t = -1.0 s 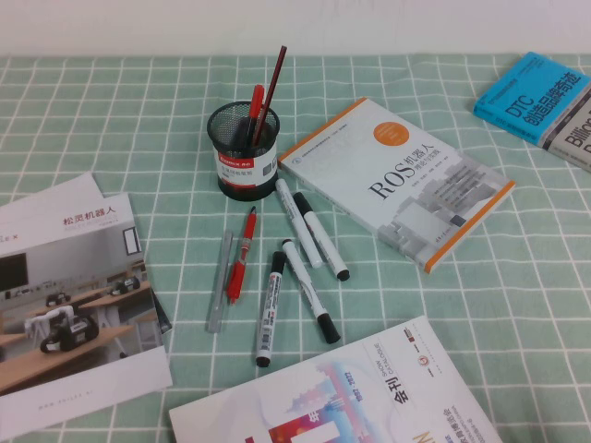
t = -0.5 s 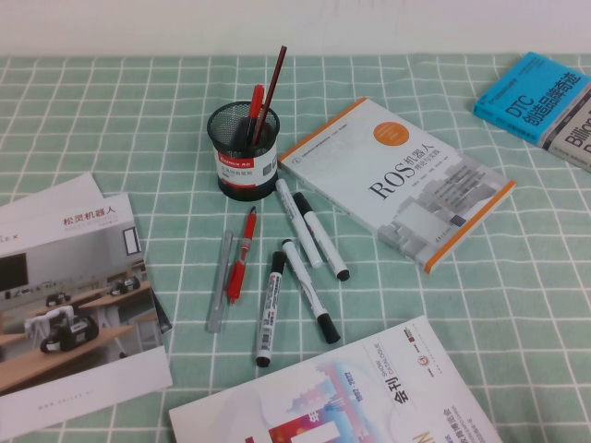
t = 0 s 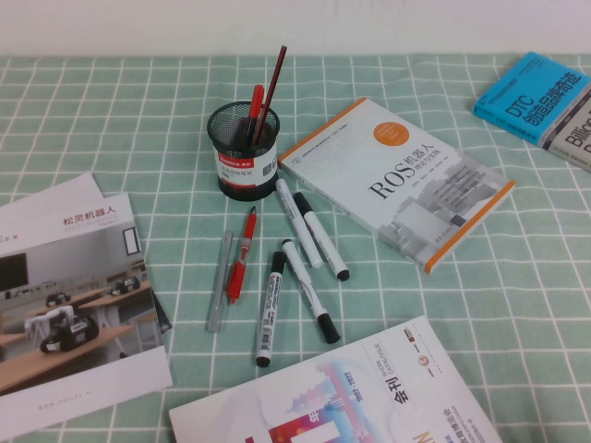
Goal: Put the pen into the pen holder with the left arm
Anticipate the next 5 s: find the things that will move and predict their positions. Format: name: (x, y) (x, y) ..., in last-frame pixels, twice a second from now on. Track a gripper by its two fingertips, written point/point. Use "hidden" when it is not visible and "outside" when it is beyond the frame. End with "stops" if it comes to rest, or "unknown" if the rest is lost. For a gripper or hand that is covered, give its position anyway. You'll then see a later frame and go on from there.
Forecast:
translucent grey pen: (221, 281) (221, 281) (221, 281) (221, 281) (221, 281) (221, 281) (221, 281) (213, 280) (208, 280) (212, 251) (220, 201)
robot's left gripper: outside outside outside (123, 267)/(123, 267) (224, 245)/(224, 245) (233, 257)/(233, 257) (214, 258)/(230, 261) (207, 264)/(224, 267) (207, 277)/(224, 280) (207, 279)/(211, 280) (215, 224)/(219, 225)

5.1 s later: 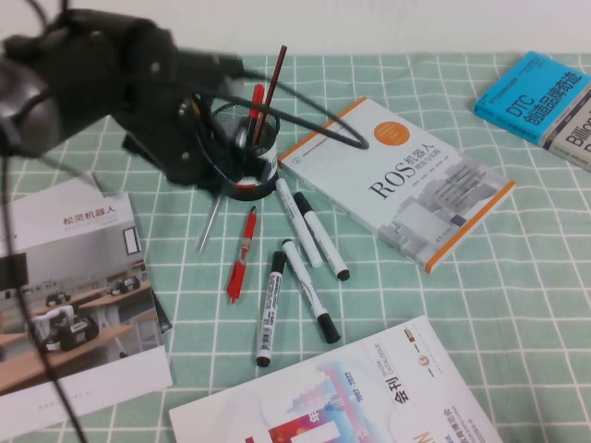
translucent grey pen: (222, 191) (239, 50) (231, 66) (231, 80) (235, 99) (241, 128) (248, 127) stops
robot's left gripper: (223, 189)/(227, 190) (238, 53)/(242, 54) (229, 57)/(234, 58) (230, 75)/(234, 75) (231, 86)/(236, 87) (224, 94)/(243, 97) (204, 15)/(207, 15) (101, 42)/(101, 42) (34, 260)/(34, 260) (50, 330)/(50, 330) (7, 334)/(7, 335)

